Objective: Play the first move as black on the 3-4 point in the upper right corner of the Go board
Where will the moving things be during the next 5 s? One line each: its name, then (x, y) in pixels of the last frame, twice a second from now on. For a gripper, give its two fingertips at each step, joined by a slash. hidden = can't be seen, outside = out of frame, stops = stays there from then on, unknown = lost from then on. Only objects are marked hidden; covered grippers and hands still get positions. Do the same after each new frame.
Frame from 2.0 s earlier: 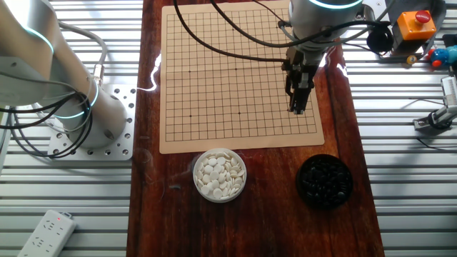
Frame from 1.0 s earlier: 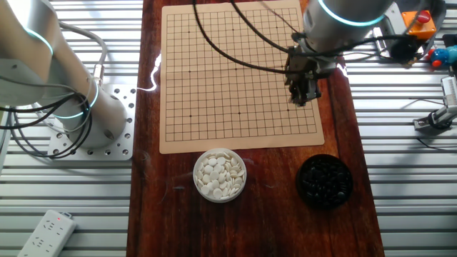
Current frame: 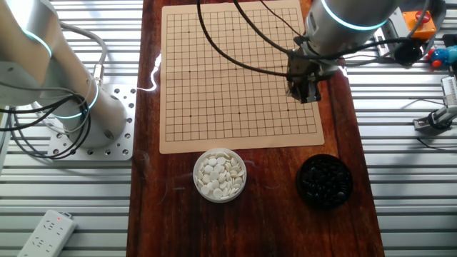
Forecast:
gripper: (291, 94)/(291, 94) (298, 103)/(298, 103) (304, 114)/(304, 114) (310, 129)/(310, 129) (314, 142)/(314, 142) (318, 149)/(318, 149) (323, 157)/(326, 163) (327, 165)/(331, 172) (326, 170)/(330, 177) (324, 168)/(333, 182) (324, 170)/(333, 183)

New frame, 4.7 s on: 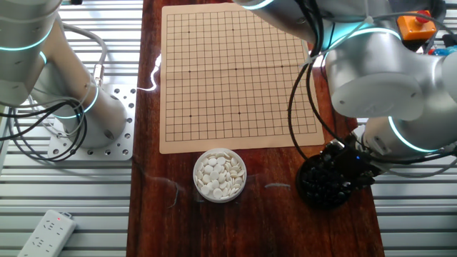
gripper: (324, 169)/(333, 183) (324, 170)/(333, 183) (326, 169)/(332, 178) (330, 174)/(330, 174) (329, 173)/(331, 177) (325, 171)/(335, 184) (327, 176)/(332, 182) (328, 176)/(331, 180) (328, 176)/(331, 180) (328, 176)/(331, 180) (326, 174)/(333, 183)

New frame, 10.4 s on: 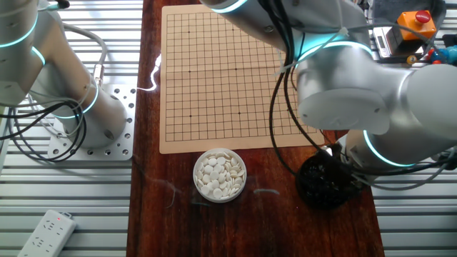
black Go stone: (316, 186) (315, 186) (315, 185) (315, 184) (315, 182) (316, 181) (318, 174) (323, 161) (323, 138) (319, 123) (312, 110)
gripper: (320, 177)/(325, 184) (316, 180)/(321, 186) (316, 177)/(321, 184) (318, 173)/(322, 180) (318, 174)/(322, 179) (320, 175)/(321, 176) (322, 170)/(323, 171) (325, 159)/(326, 161) (324, 139)/(325, 140) (319, 116)/(319, 117) (310, 108)/(310, 109)

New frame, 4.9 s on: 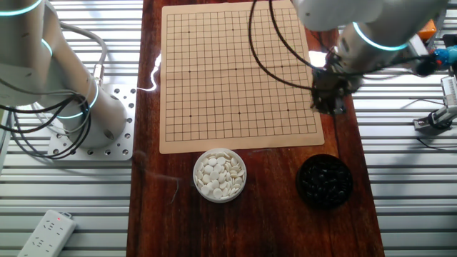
black Go stone: (315, 111) (301, 106) (296, 107) (295, 109) (294, 110) (293, 110) (293, 111) (293, 111) (293, 111) (293, 111) (290, 116)
gripper: (312, 108)/(313, 109) (301, 105)/(301, 106) (296, 105)/(297, 106) (296, 106)/(296, 108) (294, 107)/(294, 108) (295, 107)/(295, 108) (294, 107)/(295, 108) (294, 107)/(294, 108) (294, 107)/(294, 108) (295, 107)/(295, 108) (291, 115)/(292, 116)

